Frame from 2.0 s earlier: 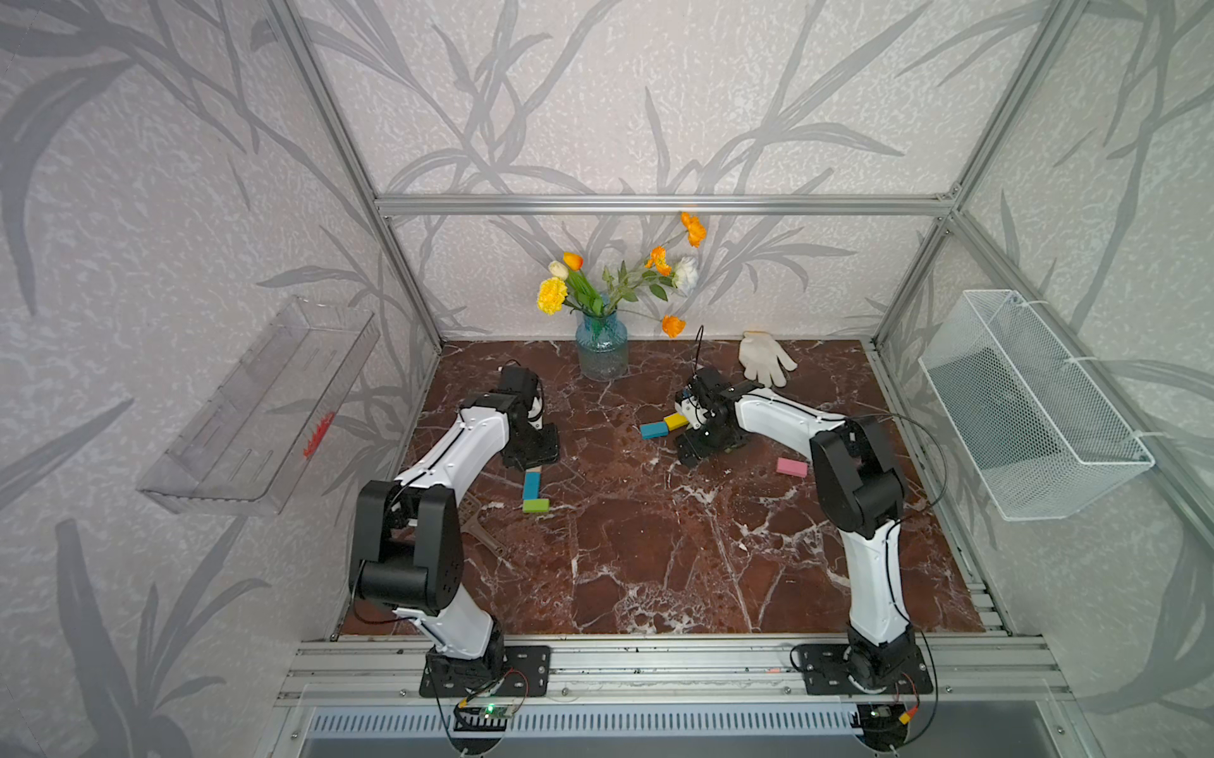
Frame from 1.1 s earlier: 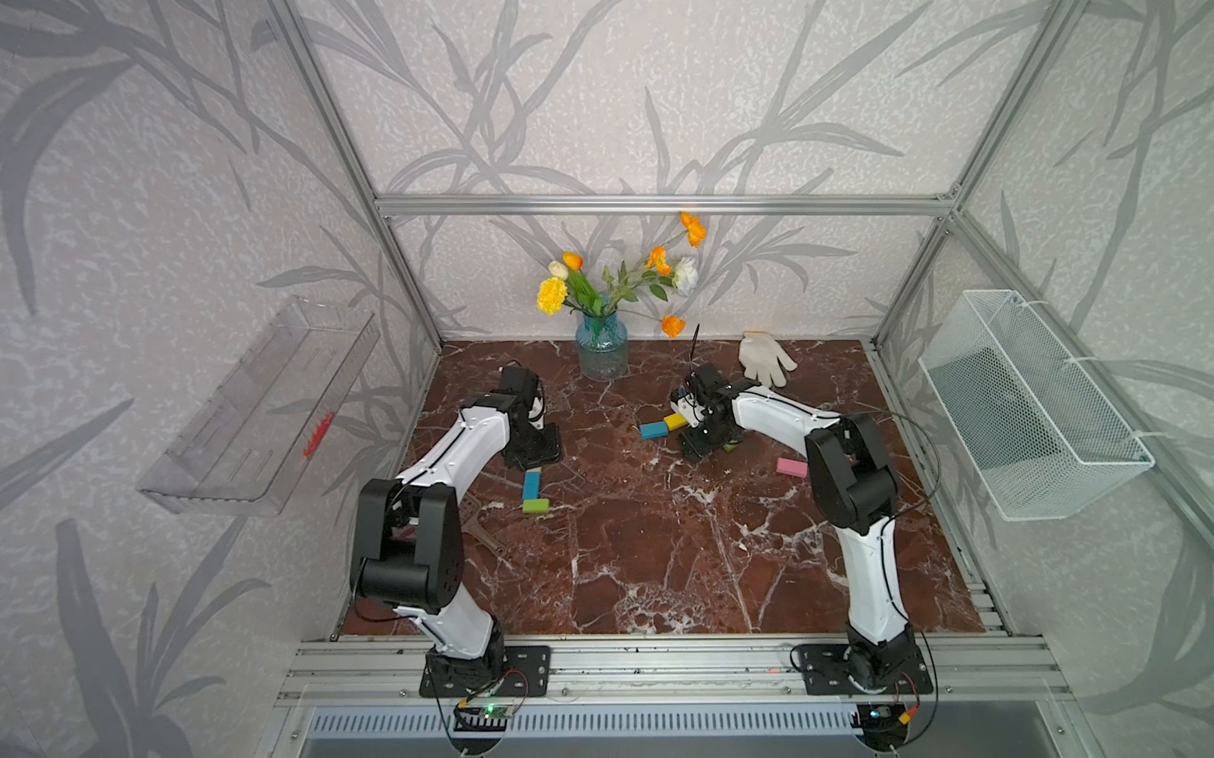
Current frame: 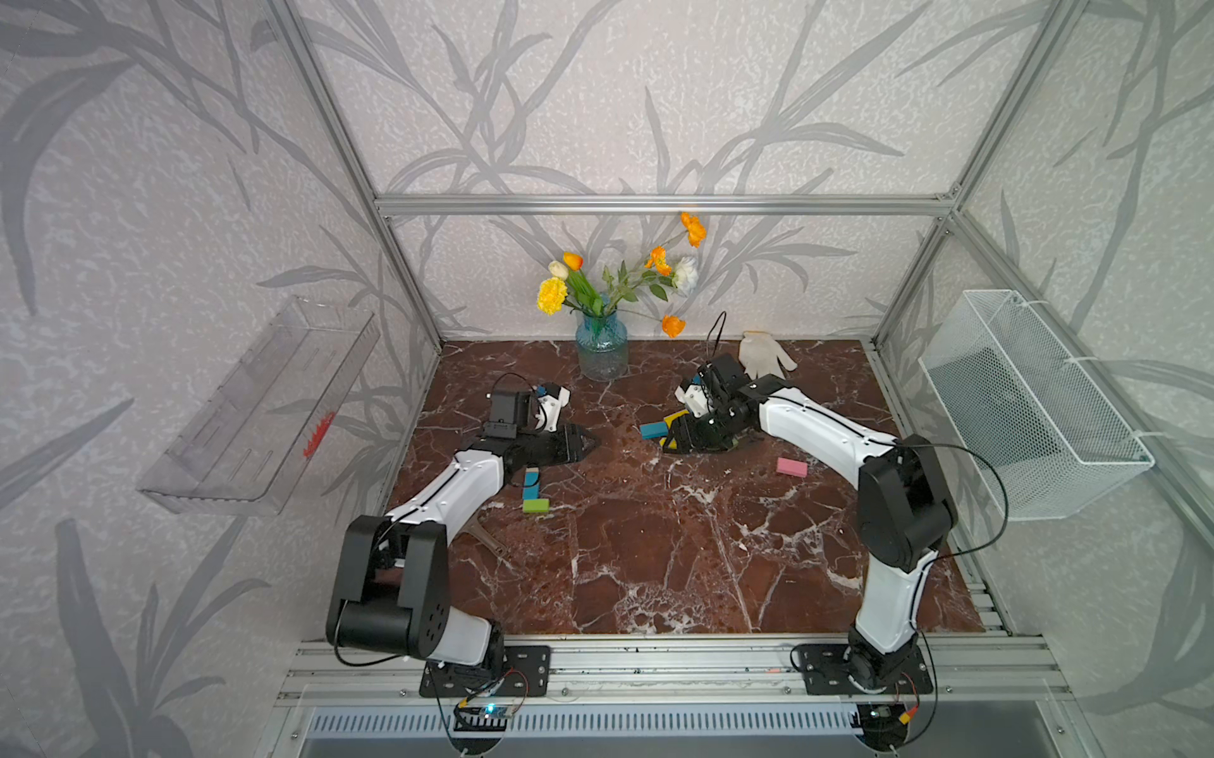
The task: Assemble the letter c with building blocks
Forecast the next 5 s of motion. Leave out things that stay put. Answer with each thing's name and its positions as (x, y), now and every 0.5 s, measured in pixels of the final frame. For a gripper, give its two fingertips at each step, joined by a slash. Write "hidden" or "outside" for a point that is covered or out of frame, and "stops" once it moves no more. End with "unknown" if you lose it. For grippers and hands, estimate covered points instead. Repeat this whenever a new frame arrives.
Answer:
yellow block: (670, 443) (658, 447) (647, 450) (645, 453) (645, 453) (644, 446) (644, 435) (647, 426) stops
robot's left gripper: (585, 445)/(601, 442) (617, 430)/(633, 446) (631, 437)/(643, 458) (636, 443)/(642, 456) (636, 444)/(642, 456) (635, 446)/(640, 458) (636, 432)/(643, 443) (638, 421)/(644, 433) stops
robot's right gripper: (666, 450)/(689, 450) (648, 444)/(668, 456) (637, 446)/(657, 461) (632, 449)/(652, 463) (627, 447)/(652, 463) (654, 439)/(674, 458) (657, 442)/(671, 463) (664, 419)/(670, 439) (649, 418)/(653, 435) (649, 414)/(651, 428) (649, 410)/(651, 419)

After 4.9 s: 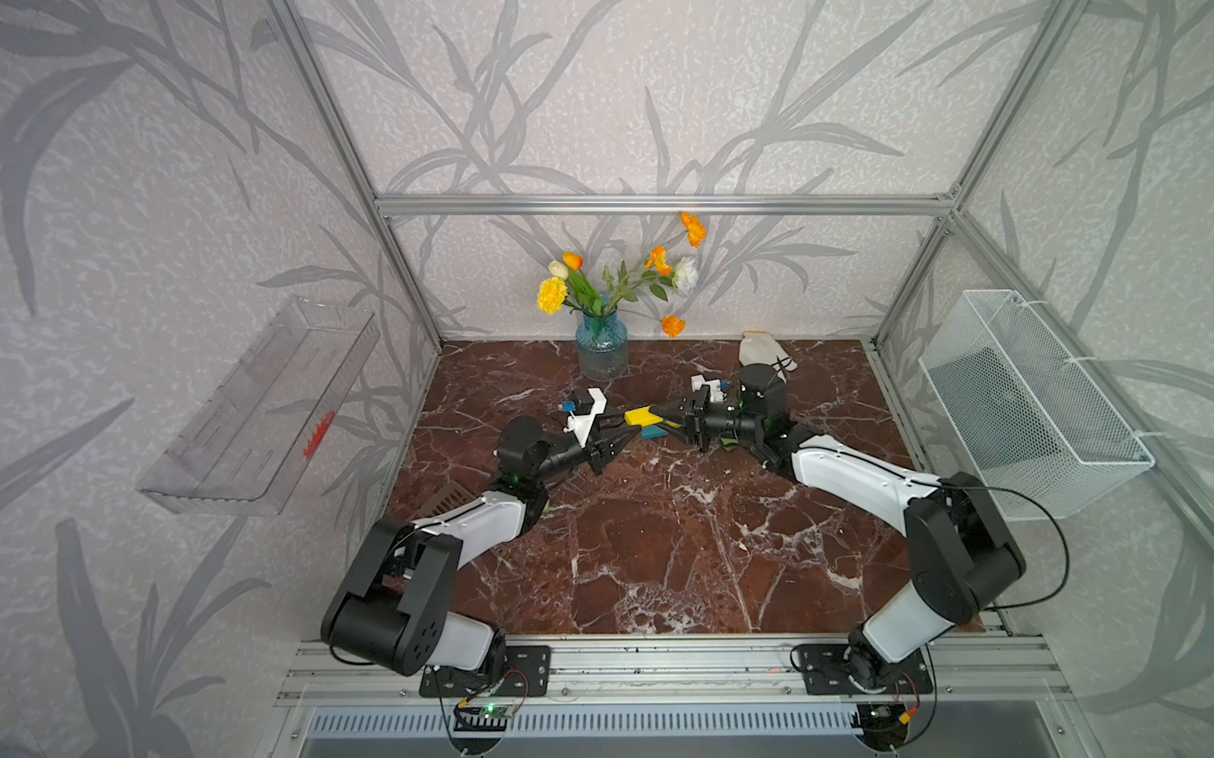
yellow block: (643, 417) (643, 423) (645, 419) (618, 432) (592, 435) (578, 438) (569, 441) stops
robot's left gripper: (633, 417)/(640, 428) (628, 414)/(644, 438) (591, 419)/(612, 424) (534, 450)/(561, 442) (519, 466)/(544, 455) stops
robot's right gripper: (649, 411)/(651, 420) (651, 415)/(653, 421) (651, 412)/(654, 417) (622, 425)/(627, 429) (592, 430)/(597, 433) (585, 433)/(589, 436) (572, 436)/(577, 439) (570, 434)/(583, 444) (584, 449)/(595, 456) (578, 461)/(579, 461) (565, 467)/(567, 467)

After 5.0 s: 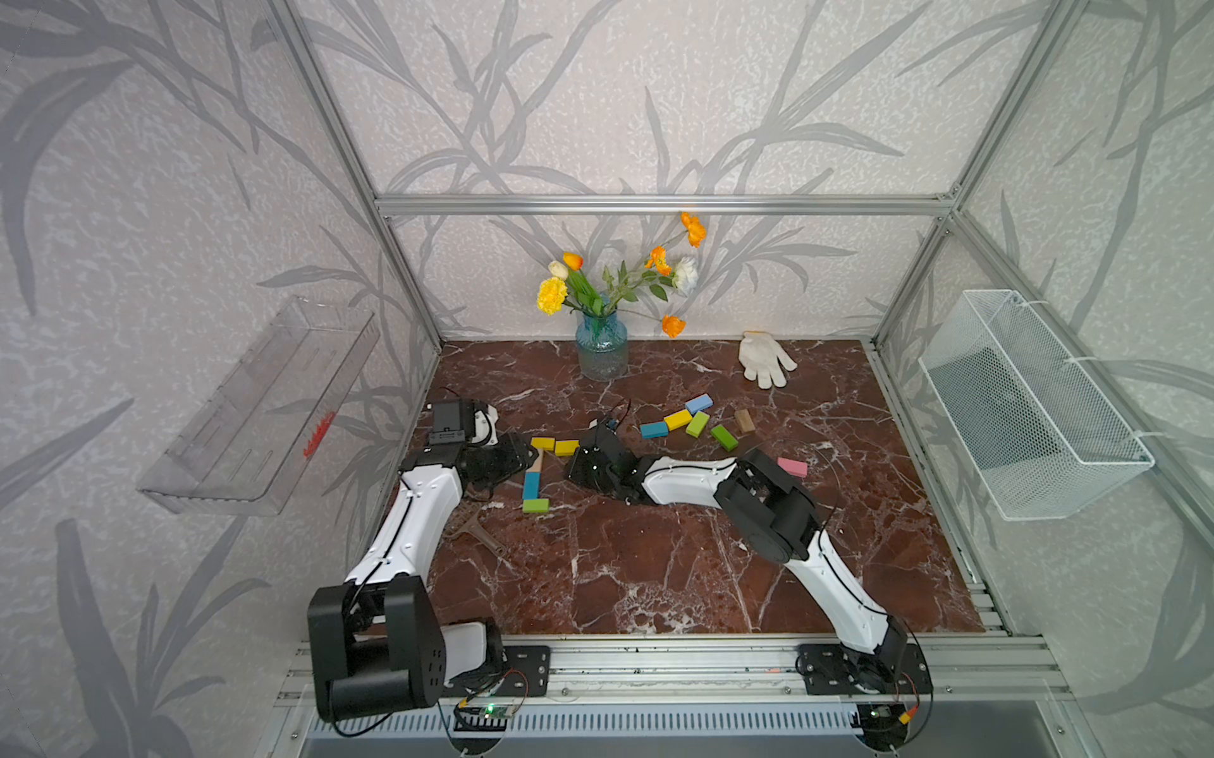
robot's right gripper: (565, 467)/(567, 467) (561, 458)/(562, 459) (562, 454)/(563, 455) (566, 452)/(567, 453) (585, 463)/(590, 465) (594, 448)/(617, 444) (576, 435)/(602, 416) (583, 446)/(603, 423) (578, 440)/(592, 417) (574, 450)/(584, 429) (577, 454)/(588, 432)

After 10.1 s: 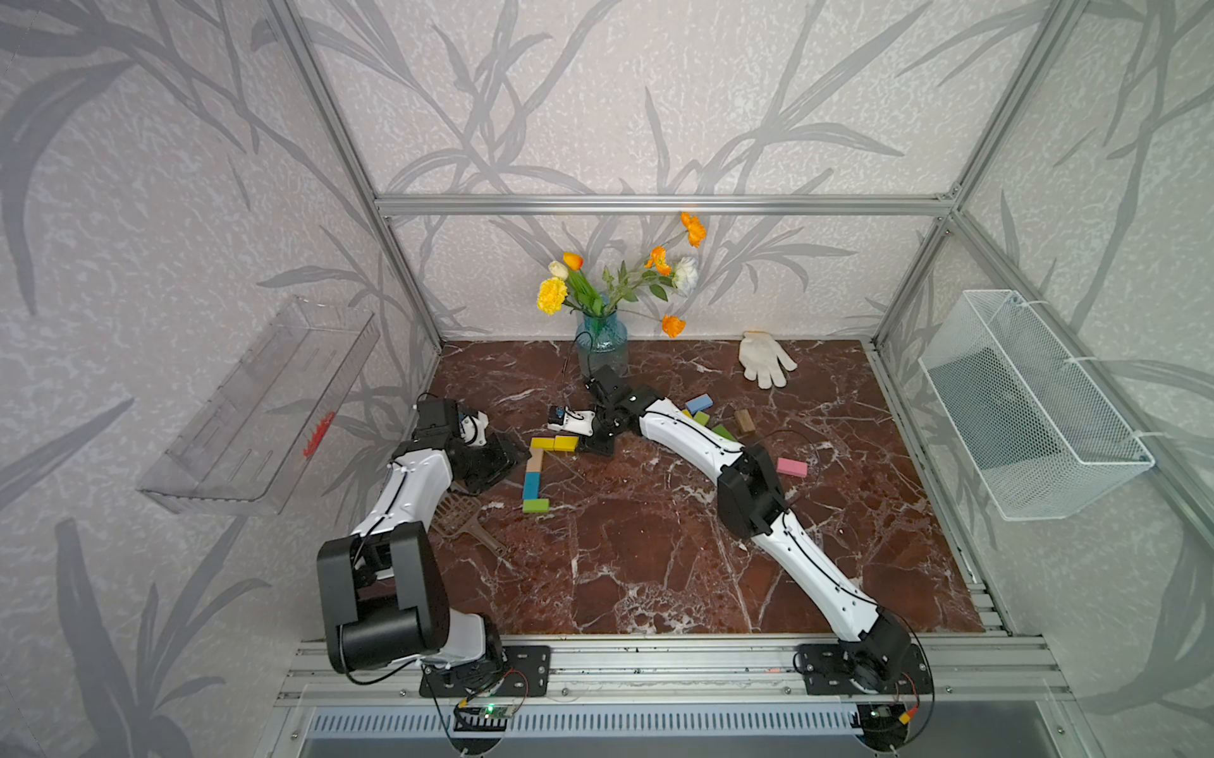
yellow block: hidden hidden hidden (677, 419) (677, 419) (677, 419) (677, 419) hidden hidden hidden (698, 436)
robot's left gripper: (510, 470)/(529, 455) (510, 470)/(528, 455) (506, 468)/(525, 453) (539, 452)/(568, 447) (605, 427)/(632, 437) (653, 413)/(672, 426) (672, 412)/(686, 422) (675, 412)/(689, 424) (677, 418)/(686, 427) (680, 426)/(686, 434) (690, 434)/(694, 445)
robot's right gripper: (577, 450)/(579, 437) (575, 453)/(578, 432) (583, 459)/(591, 429) (626, 450)/(645, 430) (699, 459)/(725, 460) (737, 450)/(760, 462) (746, 453)/(767, 468) (748, 451)/(767, 467) (750, 450)/(768, 466) (750, 449)/(766, 466) (743, 464)/(757, 482)

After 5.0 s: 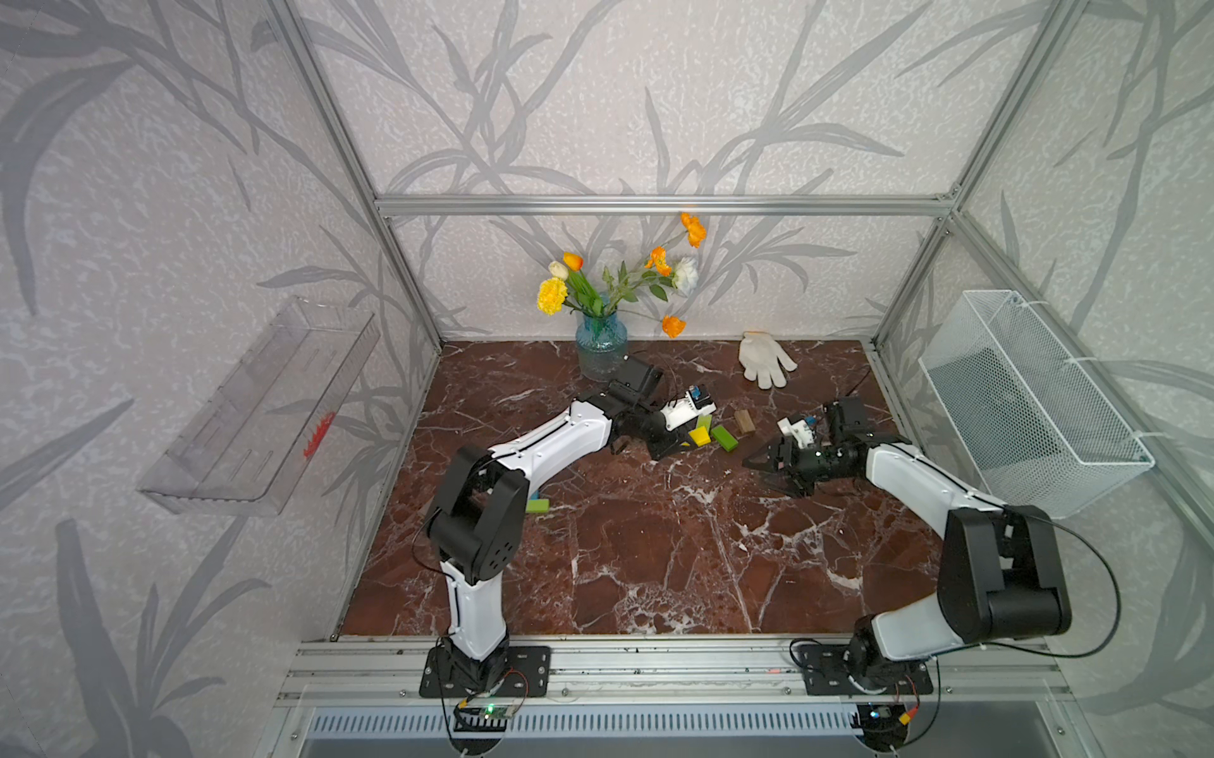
yellow block: (698, 436) (657, 459) (616, 482) (590, 496) (584, 496) (579, 496) (575, 498) (570, 503) stops
robot's left gripper: (690, 434)/(694, 445) (643, 484)/(644, 497) (600, 506)/(601, 519) (582, 499)/(584, 512) (575, 500)/(577, 512) (571, 499)/(573, 511) (567, 499)/(569, 511) (566, 488)/(570, 512) (568, 465)/(580, 484) (552, 465)/(560, 466) (553, 483)/(554, 483)
robot's right gripper: (743, 464)/(757, 482) (725, 475)/(741, 492) (719, 477)/(735, 494) (711, 474)/(728, 491) (701, 471)/(718, 487) (696, 475)/(714, 491) (692, 474)/(711, 490) (689, 472)/(707, 487) (664, 483)/(680, 490) (633, 492)/(642, 494) (611, 494)/(617, 496)

